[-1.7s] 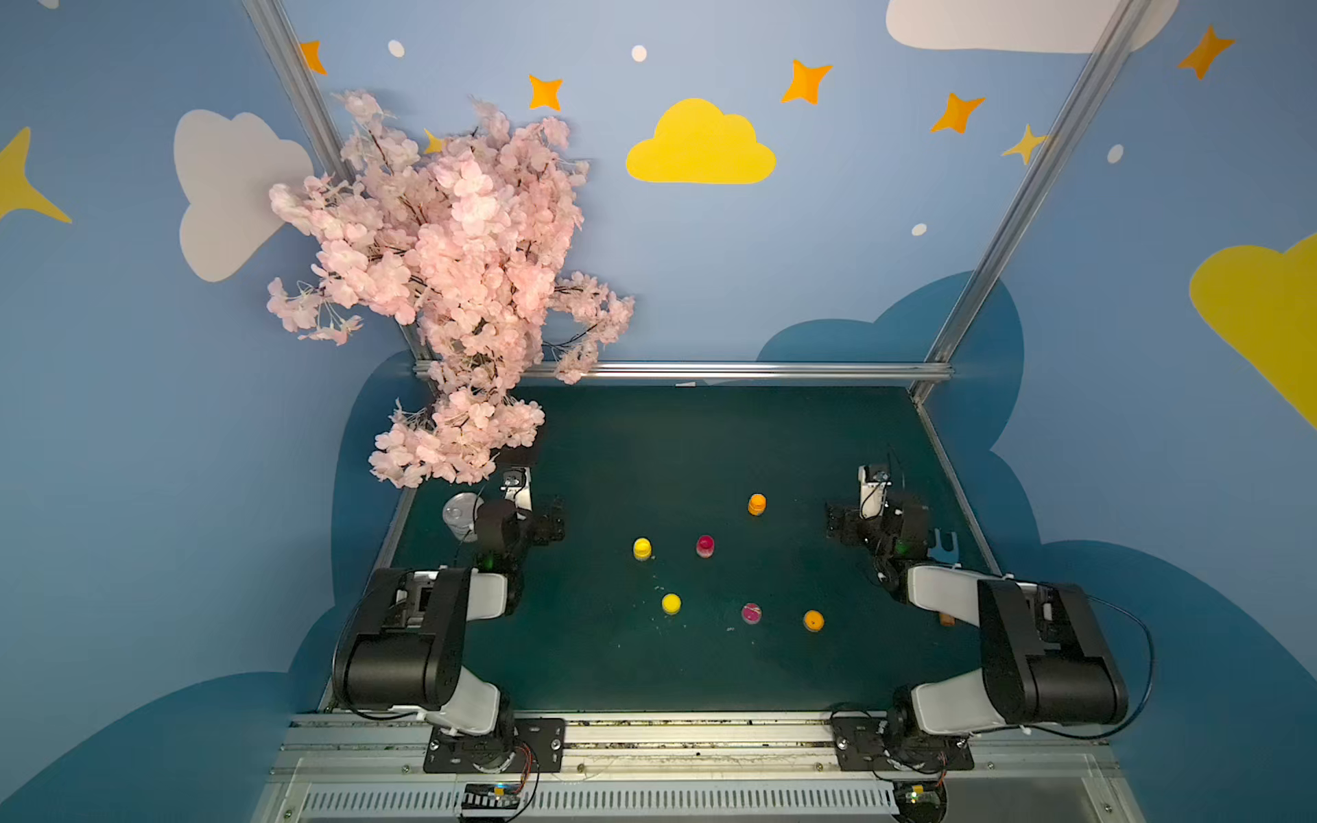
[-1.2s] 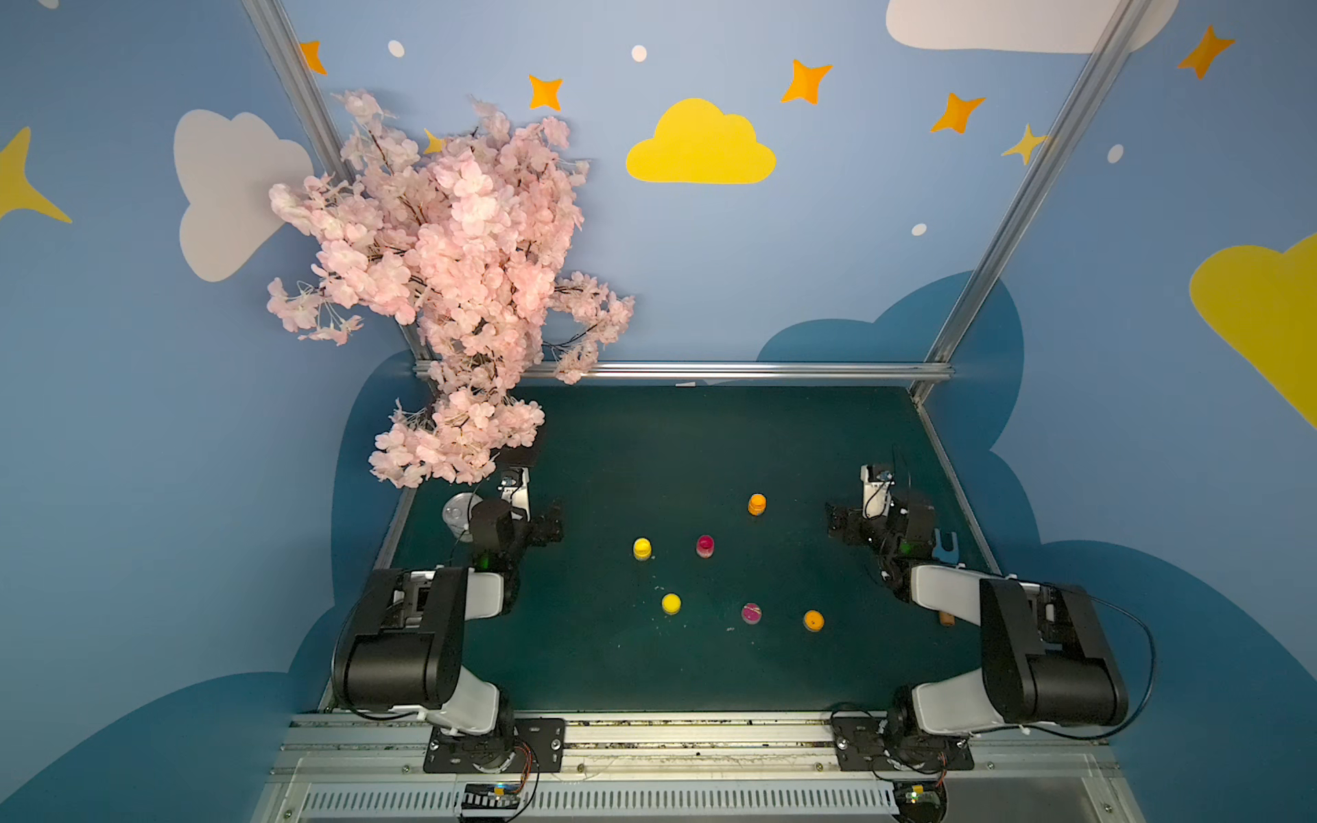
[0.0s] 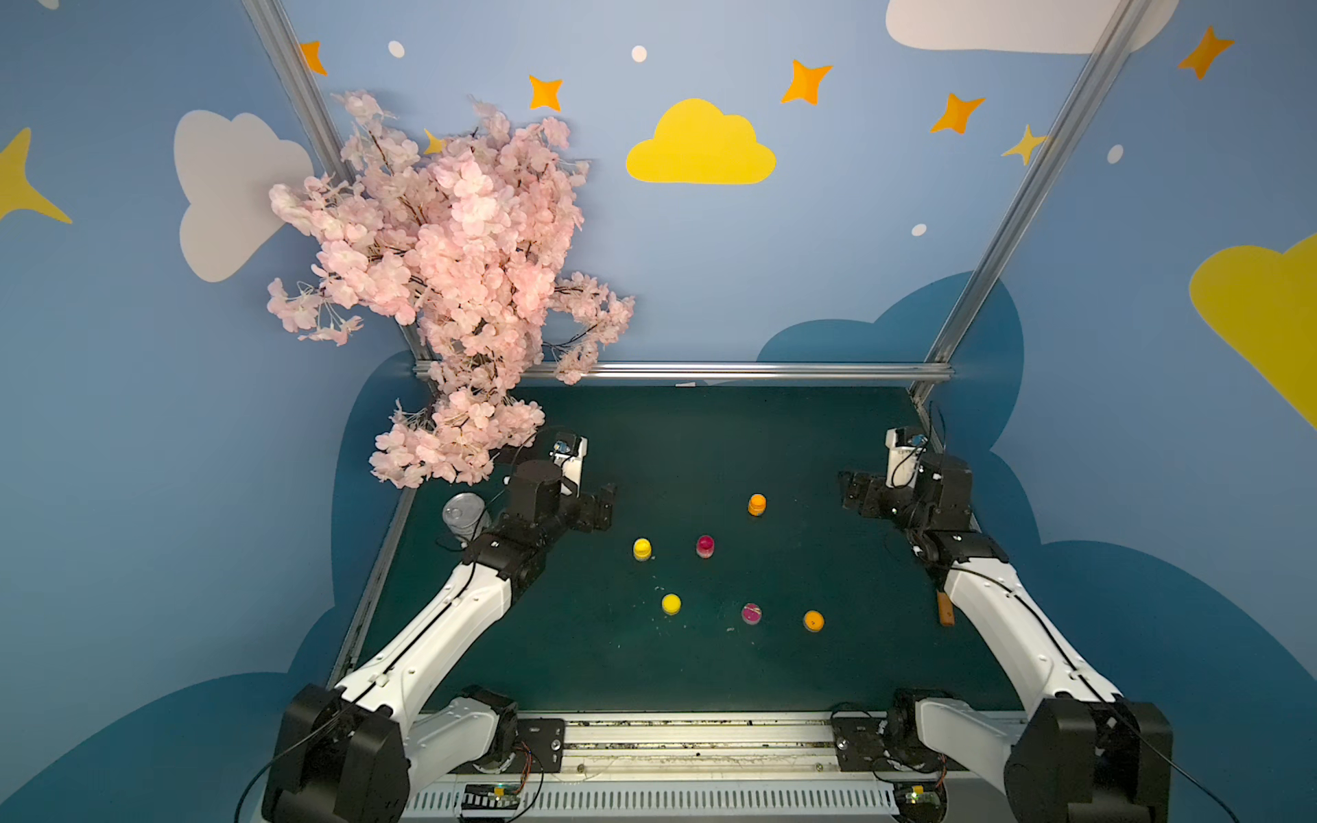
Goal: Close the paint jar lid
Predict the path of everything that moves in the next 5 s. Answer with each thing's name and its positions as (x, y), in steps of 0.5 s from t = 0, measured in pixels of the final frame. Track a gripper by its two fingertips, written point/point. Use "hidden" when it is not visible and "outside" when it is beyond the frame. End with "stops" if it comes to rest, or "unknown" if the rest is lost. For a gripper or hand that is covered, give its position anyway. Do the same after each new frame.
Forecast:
orange paint jar: (757, 504) (757, 504) (757, 504) (757, 504) (757, 504) (757, 504) (757, 504) (757, 504) (754, 502) (738, 500) (730, 500)
left gripper: (609, 518)/(615, 494) (618, 528)/(624, 503) (627, 538)/(633, 513) (635, 545)/(641, 521) (640, 545)/(646, 521) (640, 545)/(646, 521) (641, 545)/(647, 519) (643, 545)/(649, 518) (664, 540)/(653, 522) (687, 530)/(663, 517) (703, 521)/(680, 509)
right gripper: (844, 500)/(840, 477) (813, 503)/(810, 480) (782, 506)/(781, 483) (756, 509)/(756, 486) (751, 515)/(749, 490) (751, 516)/(749, 492) (751, 515)/(749, 493) (752, 513)/(752, 495) (751, 510)/(748, 493) (740, 508)/(732, 492) (735, 507)/(725, 491)

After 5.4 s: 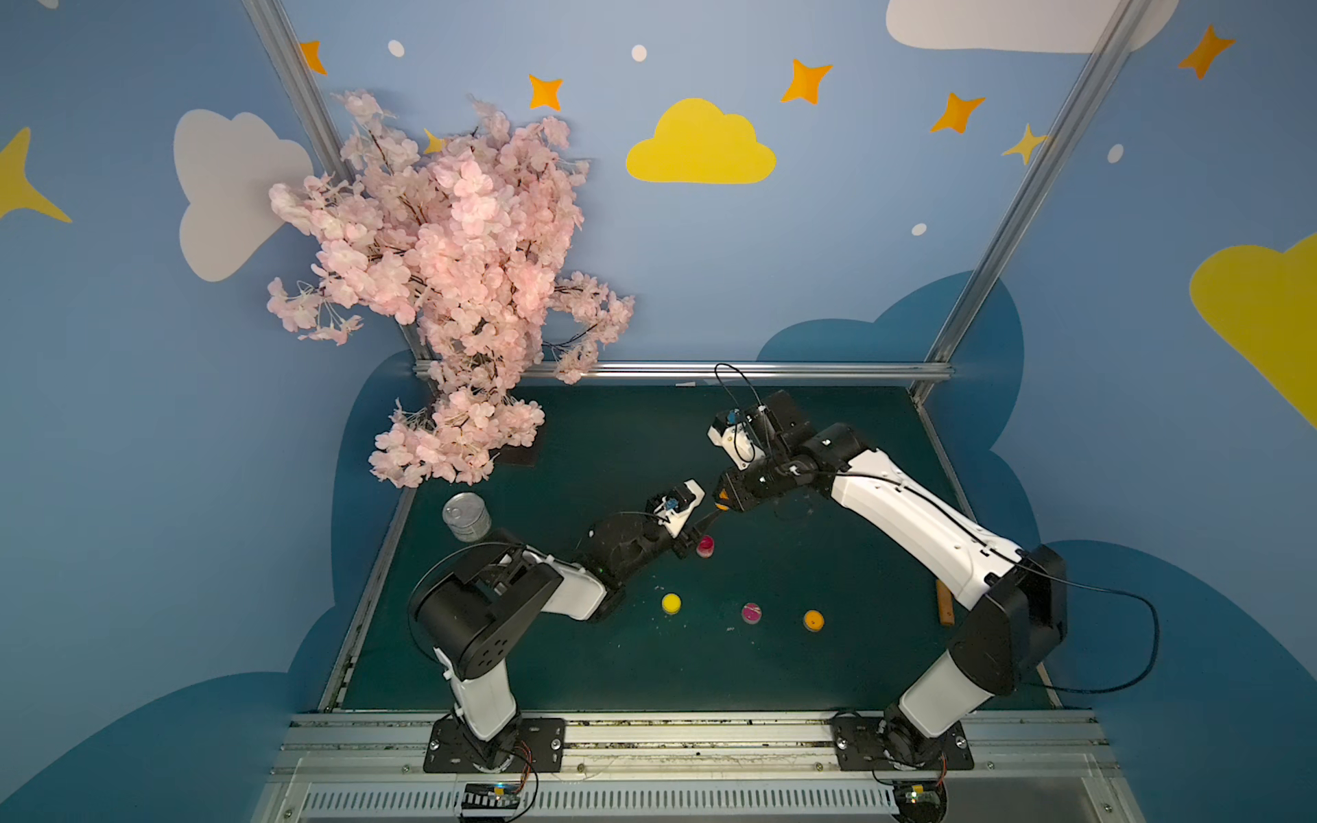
orange paint jar: (724, 500) (724, 499) (722, 498) (722, 498) (721, 498) (720, 498) (706, 498) (688, 512) (670, 538) (661, 556) (663, 558)
left gripper: (716, 514)/(694, 502) (718, 511)/(693, 499) (724, 510)/(699, 496) (730, 510)/(707, 494) (728, 508)/(709, 494) (726, 506)/(712, 494) (708, 506)/(696, 496) (690, 522)/(677, 510) (673, 547)/(660, 536) (665, 567)/(651, 554) (667, 568)/(653, 556)
right gripper: (731, 506)/(720, 490) (730, 505)/(719, 489) (728, 504)/(718, 488) (729, 504)/(718, 487) (730, 504)/(717, 485) (731, 504)/(716, 484) (770, 521)/(755, 498) (804, 571)/(799, 547) (817, 599)/(813, 574) (816, 621)/(815, 597) (810, 628)/(810, 605)

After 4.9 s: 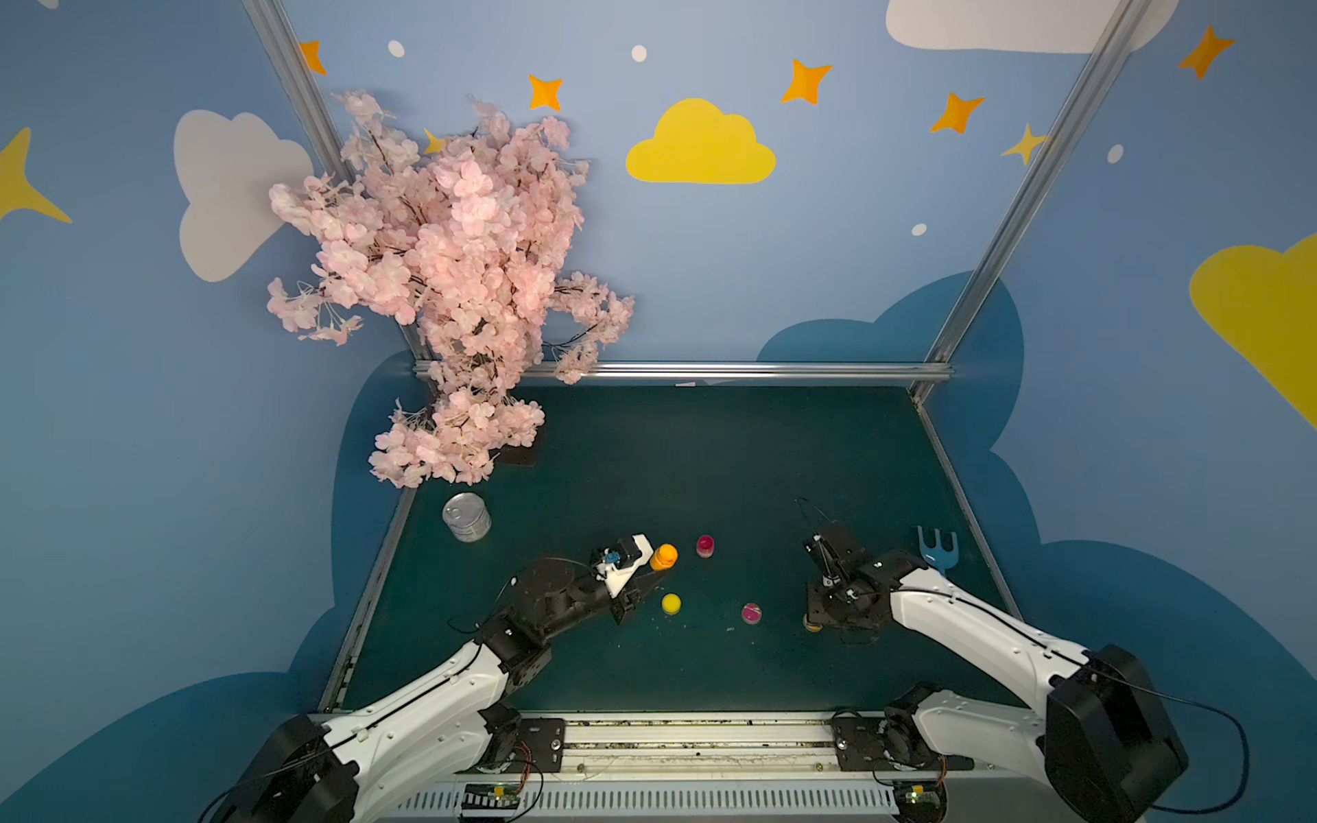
orange paint jar: (663, 558) (664, 558) (665, 558) (665, 558) (667, 560) (678, 556) (691, 543) (700, 531) stops
orange jar lid: (813, 619) (813, 619) hidden hidden hidden (766, 543) (746, 534) (717, 531) stops
left gripper: (667, 568)/(652, 556) (667, 568)/(654, 556) (667, 568)/(654, 556) (668, 568)/(654, 556) (670, 570)/(657, 558) (681, 566)/(668, 554) (696, 553)/(683, 541) (706, 541)/(691, 529) stops
right gripper: (811, 628)/(811, 605) (809, 628)/(809, 607) (809, 628)/(809, 608) (809, 628)/(809, 610) (805, 615)/(804, 599) (784, 576)/(777, 560) (748, 544)/(739, 526) (717, 539)/(715, 520) stops

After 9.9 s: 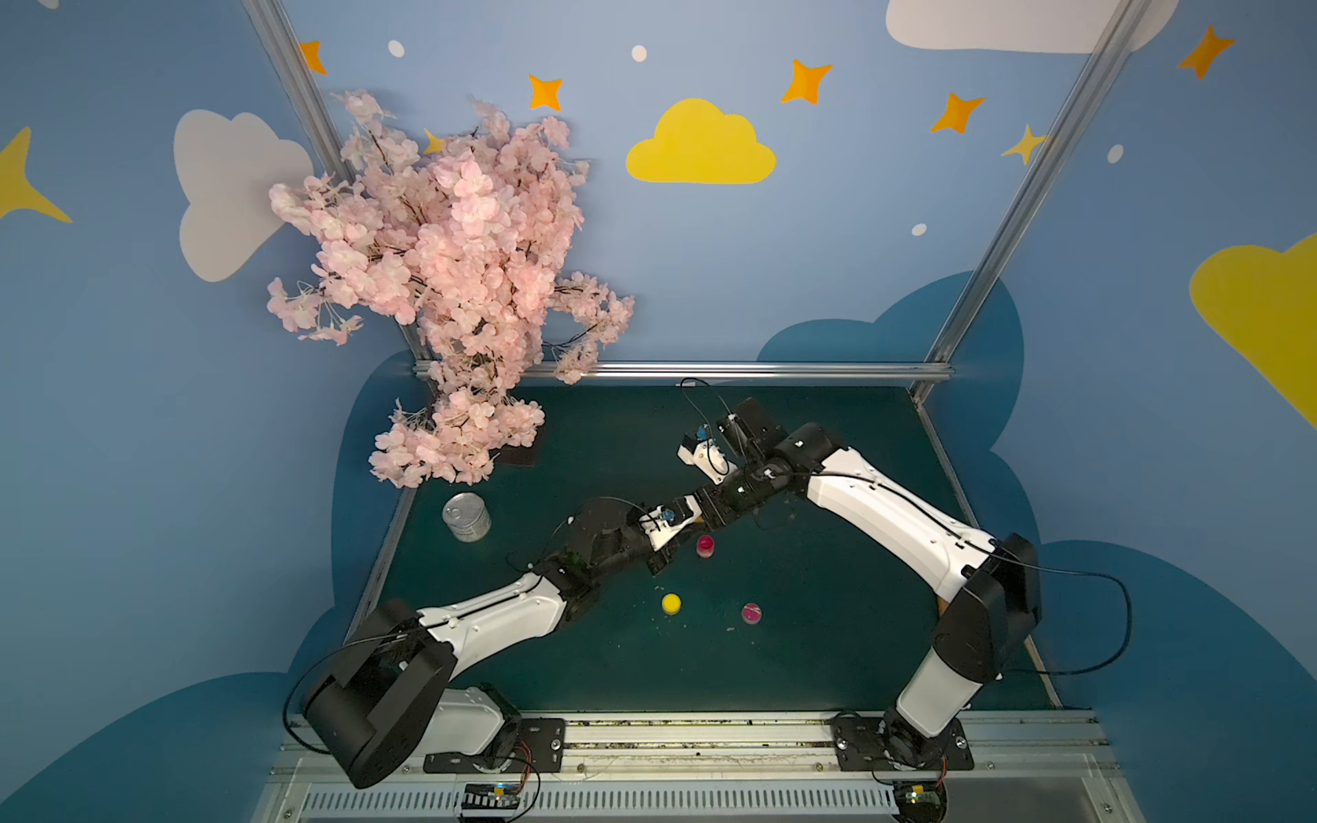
left gripper: (702, 521)/(689, 508) (696, 532)/(683, 518) (704, 549)/(691, 533) (704, 551)/(693, 535) (702, 550)/(690, 533) (698, 546)/(686, 530) (696, 542)/(684, 526) (694, 530)/(682, 515) (696, 517)/(684, 504) (701, 507)/(689, 496) (703, 521)/(691, 508)
right gripper: (710, 516)/(698, 500) (716, 534)/(715, 515) (720, 529)/(724, 502) (707, 529)/(712, 507) (699, 532)/(705, 511) (698, 536)/(702, 514) (698, 534)/(699, 513) (700, 523)/(695, 504) (705, 512)/(696, 493) (712, 505)/(699, 486) (716, 511)/(711, 491)

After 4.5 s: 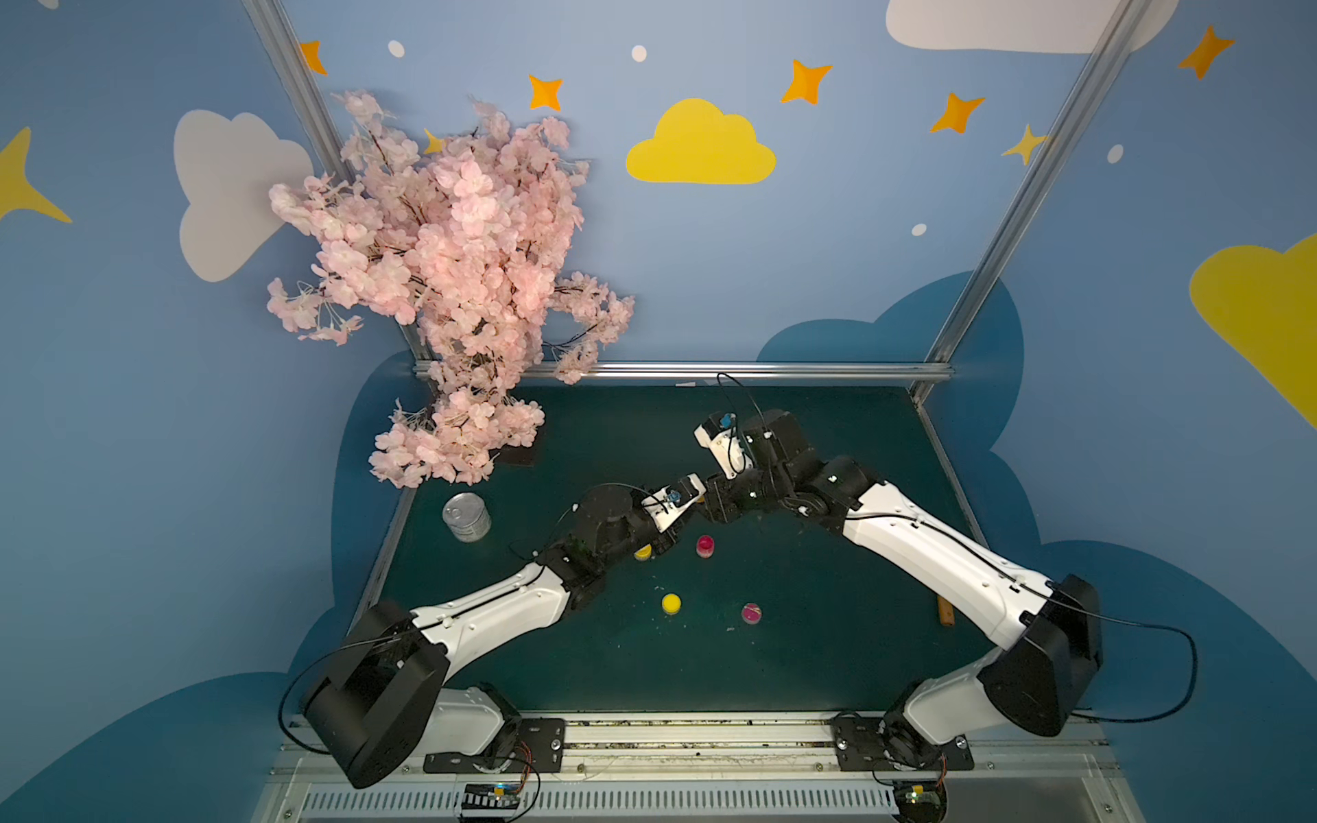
orange paint jar: hidden hidden (700, 531) (700, 532) (700, 530) (700, 529) (697, 520) (692, 508) (696, 498) hidden (700, 502)
orange jar lid: hidden hidden (704, 527) (705, 528) (706, 526) (704, 525) (701, 516) (696, 504) (702, 494) hidden (704, 498)
left gripper: (702, 506)/(689, 496) (703, 522)/(691, 509) (705, 538)/(693, 522) (707, 545)/(694, 528) (706, 542)/(694, 526) (706, 541)/(694, 525) (702, 533)/(690, 516) (696, 520)/(684, 504) (700, 507)/(688, 494) (707, 500)/(695, 490) (702, 510)/(690, 497)
right gripper: (712, 504)/(700, 486) (716, 512)/(712, 491) (721, 520)/(724, 496) (711, 527)/(719, 503) (703, 530)/(710, 510) (702, 531)/(706, 512) (699, 522)/(703, 505) (696, 510)/(698, 493) (705, 502)/(701, 485) (715, 500)/(705, 482) (728, 510)/(725, 497)

